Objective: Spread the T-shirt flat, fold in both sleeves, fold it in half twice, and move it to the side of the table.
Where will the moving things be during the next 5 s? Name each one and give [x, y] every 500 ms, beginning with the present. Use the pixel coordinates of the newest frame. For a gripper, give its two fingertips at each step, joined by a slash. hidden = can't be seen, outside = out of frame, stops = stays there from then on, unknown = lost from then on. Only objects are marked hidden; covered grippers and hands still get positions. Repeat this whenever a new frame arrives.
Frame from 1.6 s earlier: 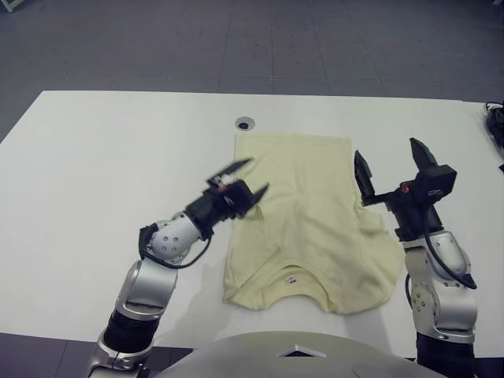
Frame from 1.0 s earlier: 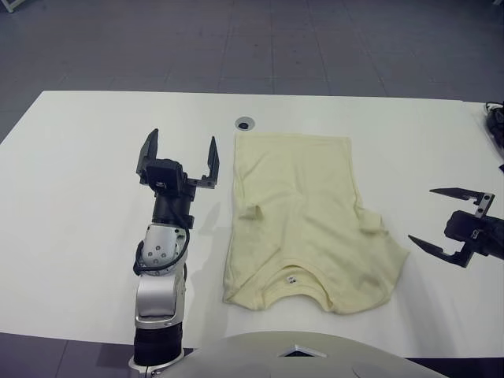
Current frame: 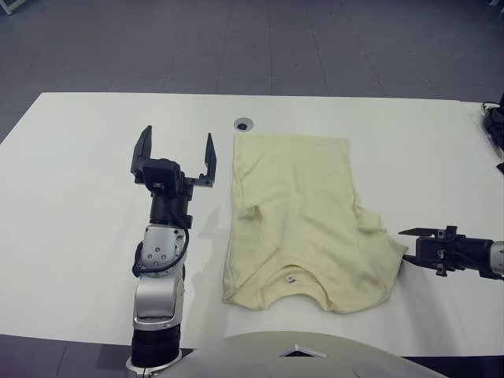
left gripper: [150, 125]/[209, 132] [150, 124]/[209, 131] [150, 122]/[208, 129] [158, 119]/[216, 128] [164, 119]/[221, 129] [165, 118]/[221, 129] [164, 119]/[220, 130] [173, 125]/[225, 142] [209, 168]/[240, 209] [226, 259]/[225, 311] [242, 266]/[239, 310]
right gripper: [402, 257]/[398, 233] [397, 251]/[392, 236] [392, 246]/[386, 240] [357, 240]/[351, 235] [335, 250]/[329, 242] [343, 239]/[345, 213] [350, 262]/[353, 223] [354, 279]/[358, 233] [353, 275]/[359, 224] [359, 293]/[360, 243] [359, 291]/[360, 241]

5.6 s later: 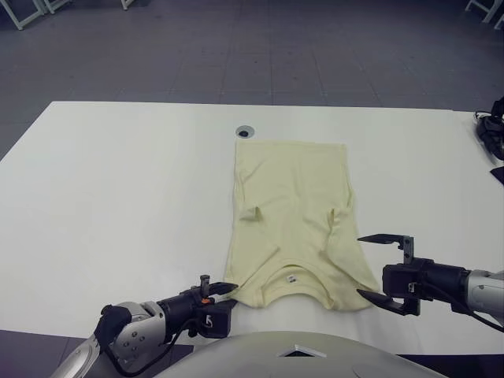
pale yellow T-shirt: [296, 225] [296, 225] [296, 225] [296, 225] [295, 225] [291, 224] [287, 223] [282, 221] [282, 212] [282, 206] [282, 204]
left gripper: [239, 286]/[237, 301] [235, 286]/[233, 292] [235, 289]/[233, 295] [236, 290]/[235, 296] [238, 292]/[237, 297] [232, 264]/[231, 270] [225, 230]/[224, 236] [217, 195]/[217, 202] [225, 174]/[226, 179] [225, 156]/[230, 163] [200, 135]/[221, 146]
right gripper: [356, 290]/[357, 239] [354, 291]/[354, 240] [376, 312]/[366, 266] [376, 301]/[368, 274] [375, 291]/[370, 281] [373, 269]/[370, 263] [371, 245]/[369, 238] [369, 220]/[368, 213] [350, 193]/[351, 186] [339, 181]/[346, 171] [333, 178]/[347, 159]

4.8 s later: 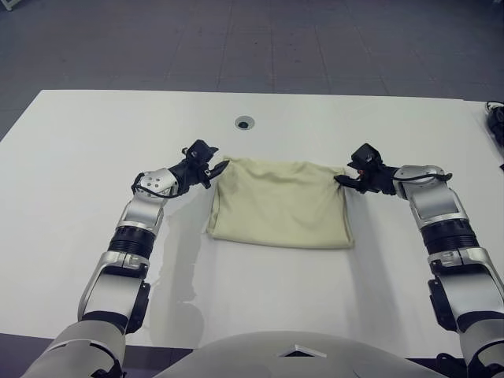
pale yellow T-shirt: [281, 204] [282, 204] [286, 220] [277, 250] [269, 261] [267, 258] [276, 250] [282, 246] stops
left gripper: [218, 149]/[229, 161] [173, 115]/[208, 125] [153, 111]/[198, 116] [151, 115]/[197, 123] [174, 141]/[208, 164] [209, 180]/[226, 216] [216, 176]/[234, 210] [212, 152]/[238, 189] [215, 227]/[220, 276] [224, 292]/[212, 341] [245, 268]/[237, 326]
right gripper: [334, 177]/[347, 165] [332, 180]/[347, 150] [344, 213]/[344, 173] [318, 264]/[308, 218] [284, 258]/[282, 212] [273, 218]/[280, 180] [289, 211]/[297, 174] [301, 194]/[320, 153] [317, 231]/[336, 184] [321, 269]/[336, 220] [318, 281]/[333, 234]

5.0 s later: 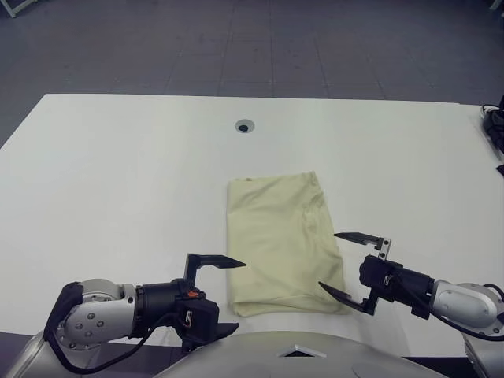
left gripper: [247, 265]/[239, 324] [243, 265]/[233, 319] [241, 268]/[229, 313] [243, 278]/[233, 309] [245, 287]/[236, 305] [242, 295]/[237, 304] [242, 294]/[237, 302] [243, 294]/[238, 302] [245, 295]/[239, 304] [245, 297]/[240, 305] [236, 293]/[232, 302]
right gripper: [318, 282]/[333, 235] [315, 281]/[330, 233] [313, 279]/[328, 232] [313, 277]/[327, 230] [312, 276]/[326, 229] [314, 280]/[327, 233] [333, 315]/[330, 263] [340, 323]/[333, 281] [340, 317]/[334, 293] [342, 311]/[336, 303] [349, 300]/[345, 291]

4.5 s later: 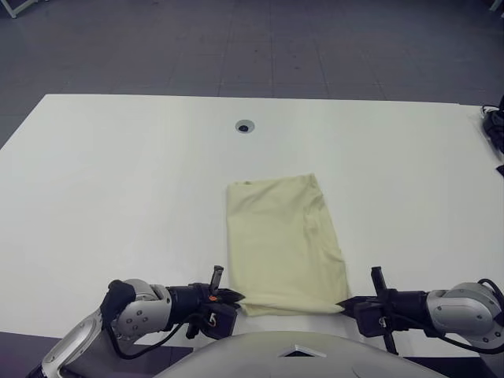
pale yellow T-shirt: [283, 248] [282, 255] [281, 262] [279, 256] [277, 248] [276, 239] [280, 229] [284, 219] [283, 209] [281, 199] [342, 170]
left gripper: [246, 297]/[240, 306] [237, 293]/[232, 303] [228, 289]/[224, 300] [226, 263]/[226, 273] [227, 232]/[230, 240] [225, 203]/[233, 211] [211, 183]/[230, 195] [198, 163]/[227, 179] [183, 148]/[216, 161] [168, 134]/[205, 143] [164, 135]/[203, 144]
right gripper: [341, 312]/[335, 304] [349, 301]/[345, 291] [357, 290]/[354, 279] [345, 266]/[345, 255] [328, 238]/[330, 228] [314, 212]/[320, 201] [309, 188]/[323, 168] [305, 165]/[327, 136] [278, 187]/[294, 157] [250, 210]/[262, 178] [304, 161]/[336, 148]

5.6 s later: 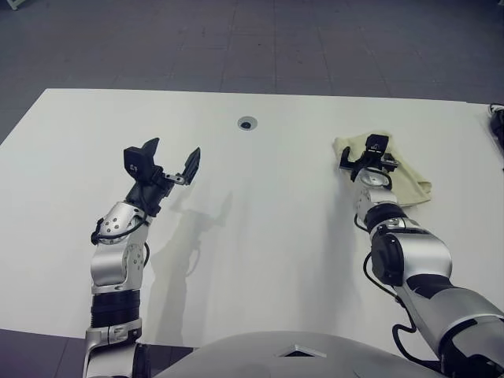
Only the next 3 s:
left gripper: [159, 138]/[199, 147] [169, 134]/[209, 143] [159, 120]/[208, 127] [149, 106]/[207, 112] [147, 98]/[209, 105] [157, 98]/[218, 108] [163, 98]/[224, 109]
right gripper: [348, 146]/[388, 154] [361, 146]/[402, 157] [361, 127]/[411, 131] [360, 107]/[419, 105] [359, 97]/[423, 91] stops

